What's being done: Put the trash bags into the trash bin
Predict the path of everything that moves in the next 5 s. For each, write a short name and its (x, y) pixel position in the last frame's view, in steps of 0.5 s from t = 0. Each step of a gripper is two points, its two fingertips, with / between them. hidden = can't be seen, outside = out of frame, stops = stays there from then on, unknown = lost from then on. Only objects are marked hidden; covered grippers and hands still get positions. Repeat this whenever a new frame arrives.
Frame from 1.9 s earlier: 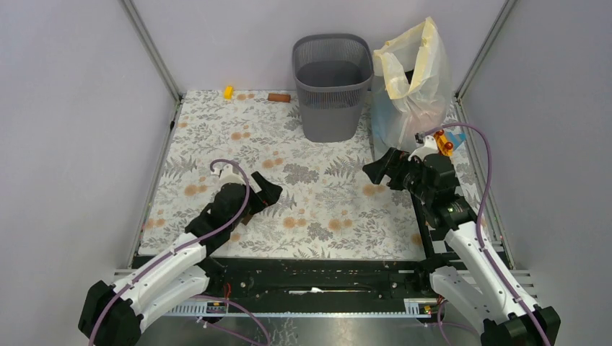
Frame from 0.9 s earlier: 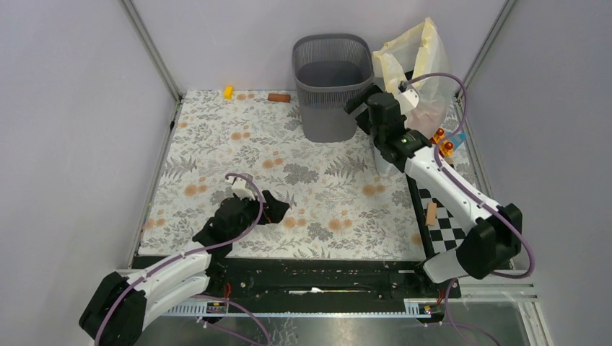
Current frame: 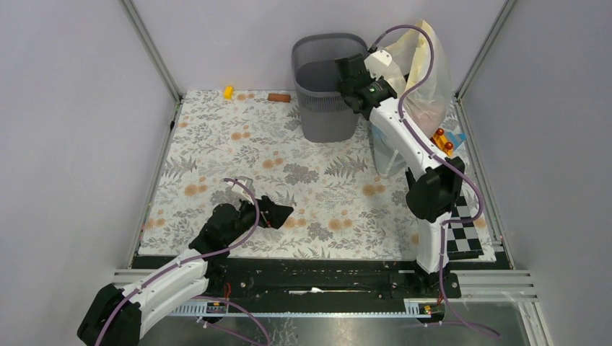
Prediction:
gray mesh trash bin: (330, 86) (278, 101) (269, 113) (261, 129) (255, 134) (254, 135) (251, 127) (248, 120) stops
large clear bag with yellow rim: (409, 97) (408, 97) (408, 98) (408, 98) (408, 98) (403, 98) (398, 100) (394, 104) (389, 113) (389, 114) (392, 121)
pink trash bag: (421, 120) (421, 120) (421, 120) (421, 120) hidden (416, 129) (413, 135) (410, 141) (406, 152) (405, 153) (411, 152)
robot's left gripper: (274, 202)/(292, 207) (278, 204)/(294, 209) (279, 202)/(295, 208) (282, 203)/(296, 211) (280, 202)/(295, 210) (264, 195)/(284, 192) (248, 180)/(267, 168) (295, 163)/(315, 161) (321, 132)/(343, 146) (337, 107)/(352, 137) (360, 119)/(361, 122)
robot's right gripper: (345, 85)/(358, 93) (320, 102)/(321, 102) (312, 106)/(312, 106) (301, 115)/(315, 116) (317, 100)/(342, 98) (396, 77)/(424, 83) (424, 96)/(424, 96) (417, 115)/(417, 115) (405, 126)/(405, 126) (403, 128)/(403, 128) (400, 125)/(411, 128)

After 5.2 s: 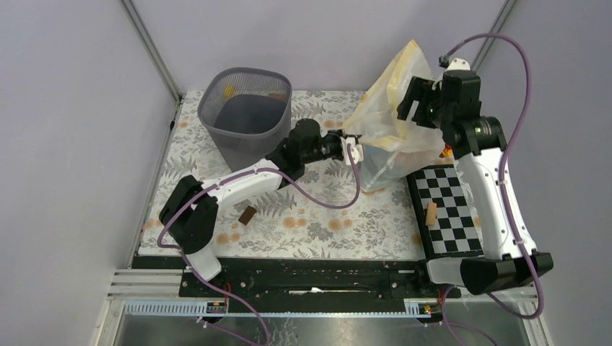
large clear bag with yellow rim: (394, 124) (402, 143) (403, 141) (390, 129) (355, 138) (332, 160) (326, 162) (325, 160) (326, 160) (331, 156) (350, 153)
pink trash bag: (413, 151) (416, 156) (416, 156) (402, 158) (380, 167) (368, 167) (360, 168) (354, 171) (341, 178) (324, 189) (349, 188)
robot's left gripper: (363, 137)/(363, 137) (377, 175)/(377, 175) (372, 183)/(372, 183) (360, 175)/(360, 175) (340, 180)/(340, 180) (319, 232)/(319, 232) (307, 247)/(307, 247) (289, 217)/(289, 217) (277, 217)/(277, 217) (308, 228)/(308, 228) (356, 216)/(364, 222)
robot's right gripper: (399, 108)/(426, 114) (391, 92)/(424, 93) (422, 95)/(446, 98) (411, 57)/(411, 57) (322, 90)/(322, 90) (323, 112)/(350, 104) (375, 143)/(403, 149) (376, 165)/(396, 179) (368, 179)/(380, 190) (383, 151)/(383, 151) (422, 105)/(441, 116)

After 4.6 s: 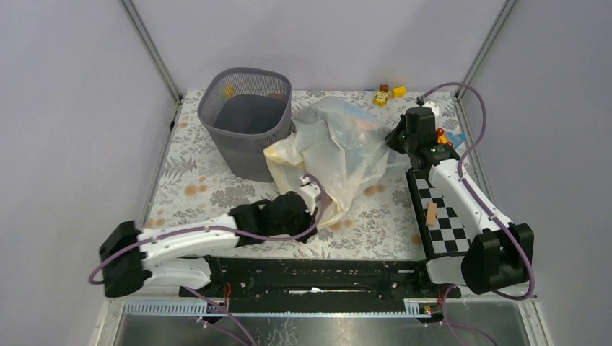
large clear bag with yellow rim: (333, 154) (356, 152) (375, 151) (377, 150) (378, 148) (378, 145) (379, 145) (375, 145) (372, 147) (376, 151) (379, 150)
pink trash bag: (325, 193) (358, 186) (384, 180) (383, 180) (382, 179) (382, 179) (380, 178) (368, 177) (348, 179) (323, 196) (306, 214)
robot's left gripper: (317, 231)/(317, 231) (354, 213)/(369, 226) (328, 196)/(345, 204) (354, 192)/(365, 199) (371, 186)/(381, 193) (379, 176)/(389, 183) (374, 179)/(374, 179) (356, 182)/(356, 182) (326, 181)/(326, 181) (315, 190)/(315, 190) (312, 197)/(312, 197)
robot's right gripper: (389, 137)/(389, 137) (422, 108)/(445, 119) (385, 135)/(413, 136) (389, 169)/(416, 170) (400, 165)/(400, 165) (405, 159)/(405, 159) (408, 162)/(408, 162) (407, 161)/(407, 161) (398, 163)/(408, 166) (367, 163)/(384, 163) (331, 198)/(346, 192)

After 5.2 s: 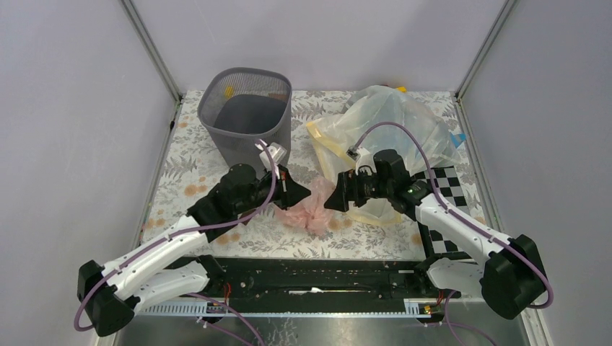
pink trash bag: (308, 208) (310, 204) (320, 214) (323, 211) (328, 196) (334, 191) (336, 134) (340, 128) (348, 182) (348, 158) (331, 193)
robot's left gripper: (311, 191)/(311, 191) (288, 178)/(303, 182) (284, 208)/(299, 209) (286, 222)/(302, 224) (288, 217)/(289, 217) (280, 197)/(280, 197) (286, 150)/(286, 150) (290, 148)/(290, 148) (314, 162)/(314, 162) (304, 166)/(304, 166) (308, 159)/(308, 159)
robot's right gripper: (325, 205)/(338, 198) (338, 190)/(338, 190) (342, 194)/(342, 194) (345, 191)/(345, 191) (371, 168)/(371, 168) (417, 154)/(417, 154) (387, 124)/(387, 124) (406, 139)/(406, 139) (411, 129)/(411, 129) (410, 157)/(410, 157) (389, 166)/(415, 162)

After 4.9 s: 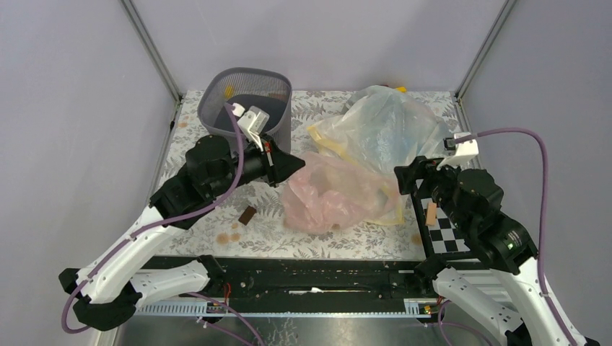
pink trash bag: (335, 193) (310, 190) (334, 199) (350, 191) (351, 193) (348, 194) (348, 193) (343, 179) (337, 186) (317, 197) (298, 193)
robot's left gripper: (306, 162)/(306, 162) (322, 164)/(322, 164) (315, 161)/(315, 161) (298, 175)/(316, 189) (290, 175)/(312, 189) (302, 188)/(325, 205) (302, 198)/(302, 198) (318, 166)/(318, 166) (317, 175)/(317, 175) (311, 182)/(311, 182) (289, 149)/(289, 149)
robot's right gripper: (395, 166)/(419, 164) (347, 173)/(364, 156) (334, 165)/(335, 163) (354, 155)/(354, 155) (352, 162)/(352, 162) (349, 164)/(349, 164) (350, 162)/(353, 161) (352, 165)/(374, 153) (341, 173)/(341, 173) (317, 193)/(317, 193) (332, 187)/(332, 187)

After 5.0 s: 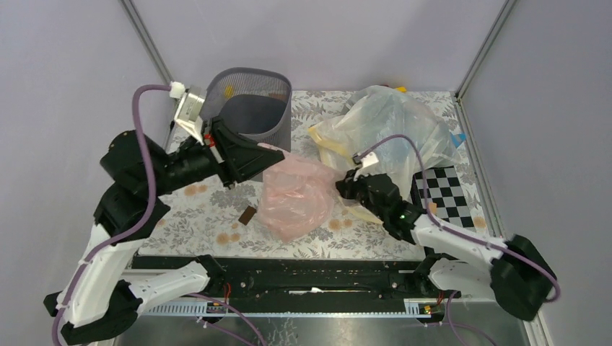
pink trash bag: (296, 193) (339, 185) (328, 195) (324, 200) (320, 200) (317, 202) (312, 197) (304, 184) (320, 157) (289, 99) (263, 73)
robot's left gripper: (286, 151)/(286, 151) (310, 178)/(310, 178) (308, 186)/(308, 186) (304, 195)/(304, 195) (299, 196)/(299, 196) (295, 179)/(295, 179) (306, 181)/(306, 181) (321, 138)/(321, 138) (284, 119)/(284, 119) (222, 62)/(222, 62) (159, 59)/(159, 59)
robot's right gripper: (336, 183)/(336, 183) (390, 161)/(390, 161) (336, 185)/(336, 185) (303, 199)/(303, 199) (295, 202)/(295, 202) (298, 204)/(298, 204) (298, 200)/(298, 200) (302, 194)/(302, 194) (317, 150)/(317, 150) (291, 86)/(291, 86) (248, 85)/(248, 85)

